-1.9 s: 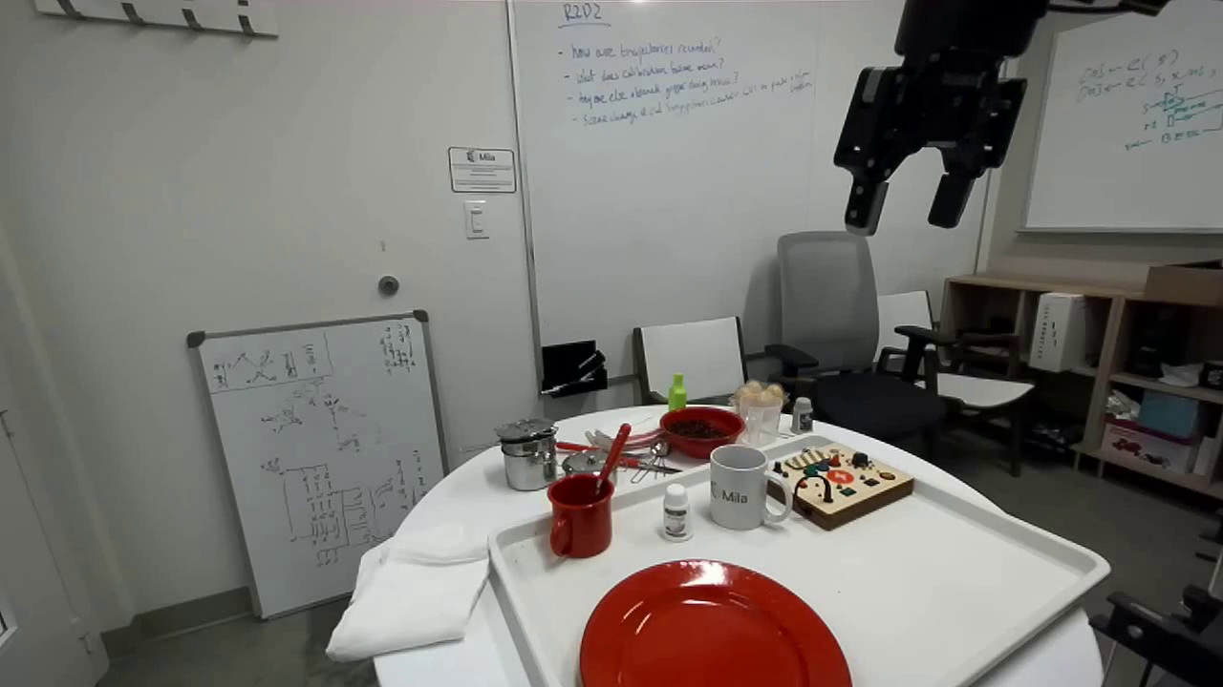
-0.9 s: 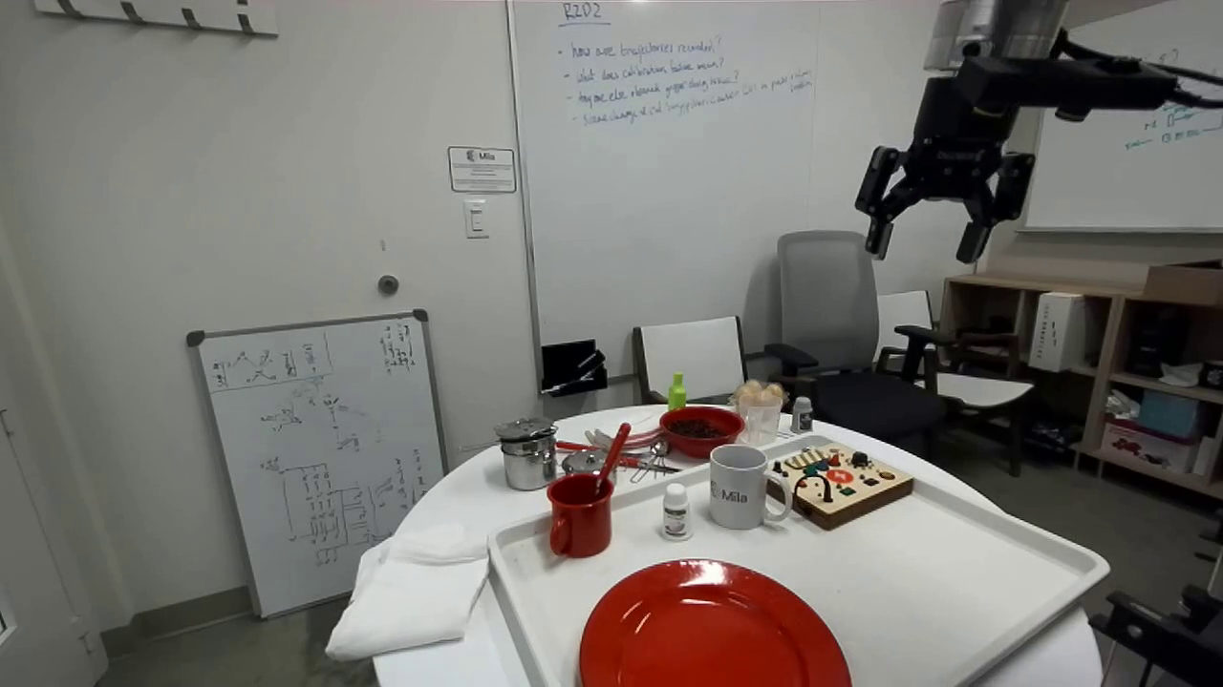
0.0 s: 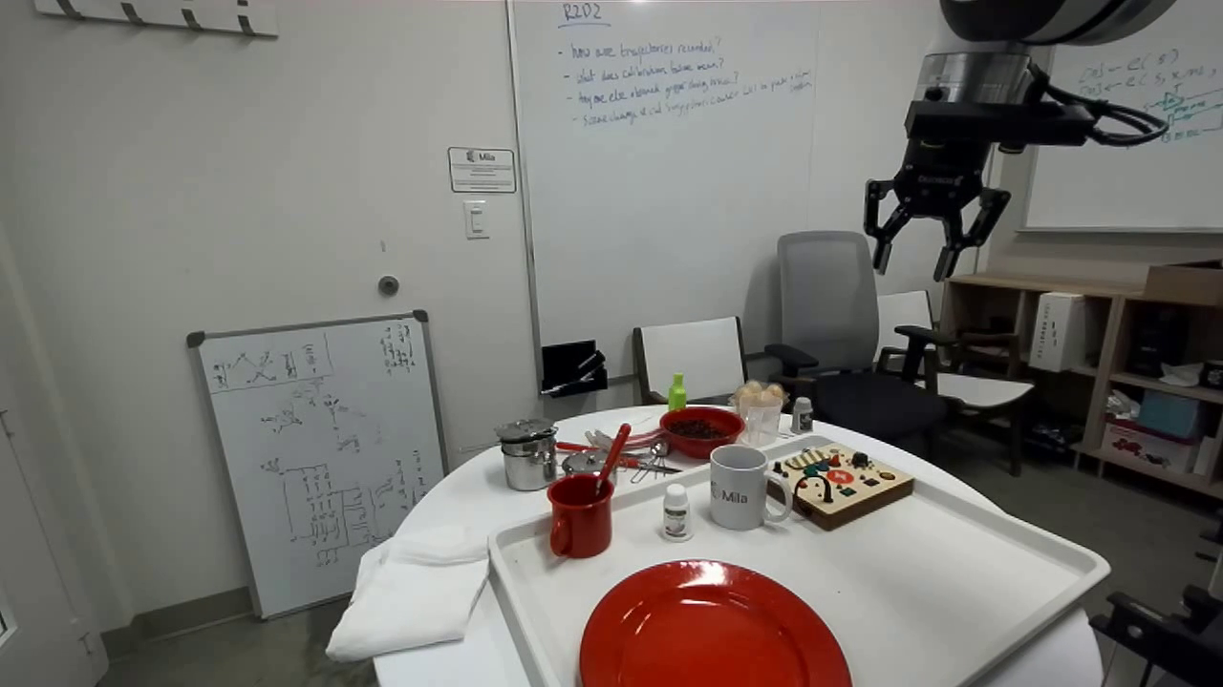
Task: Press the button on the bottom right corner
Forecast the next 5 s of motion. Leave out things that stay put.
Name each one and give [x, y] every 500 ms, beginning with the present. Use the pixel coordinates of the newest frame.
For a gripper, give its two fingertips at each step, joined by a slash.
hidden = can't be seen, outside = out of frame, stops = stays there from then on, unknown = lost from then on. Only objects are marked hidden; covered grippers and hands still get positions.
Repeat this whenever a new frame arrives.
gripper: [936, 282]/[881, 276] [929, 287]/[921, 285] [917, 307]/[913, 306] [903, 354]/[899, 354] [923, 387]/[919, 387] [921, 390]/[918, 389] [910, 411]/[907, 411] [908, 429]/[905, 428] [902, 447]/[899, 446] [899, 456]/[897, 455] [901, 463]/[899, 462]

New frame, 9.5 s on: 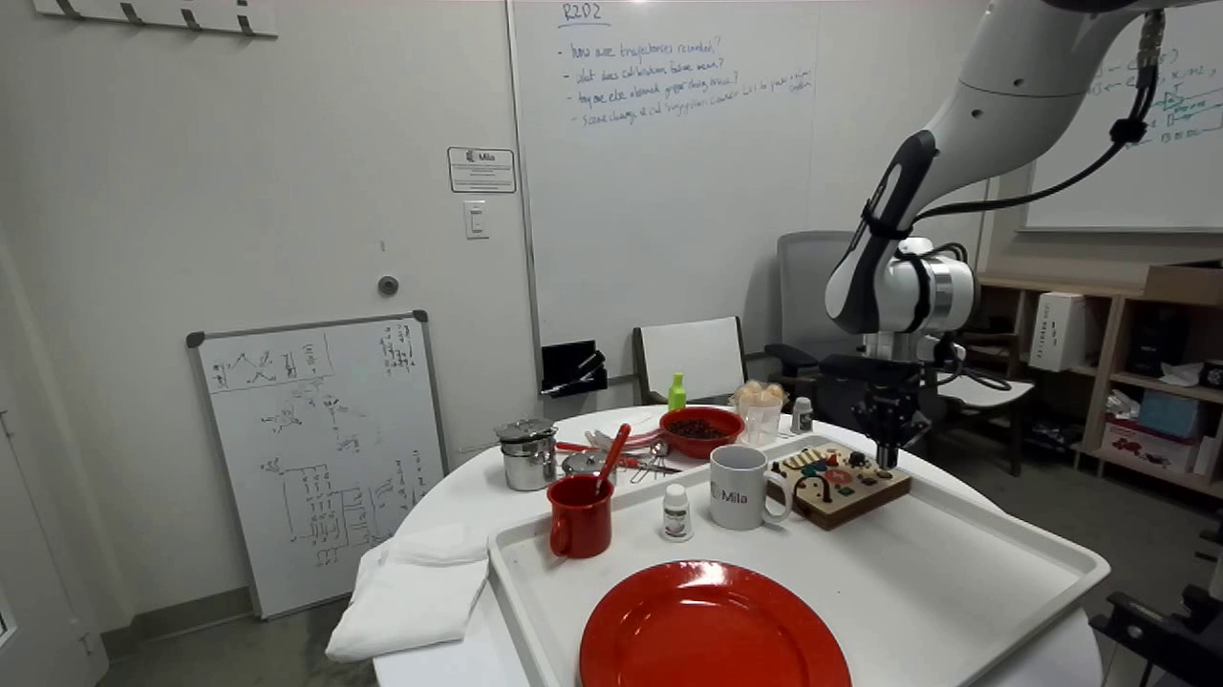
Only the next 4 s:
gripper: [888, 470]/[886, 469] [889, 470]/[886, 469] [889, 474]/[887, 473] [889, 476]/[886, 475] [890, 477]/[887, 476] [889, 477]/[887, 476] [904, 478]/[902, 477] [922, 450]/[920, 449] [919, 377]/[912, 373]

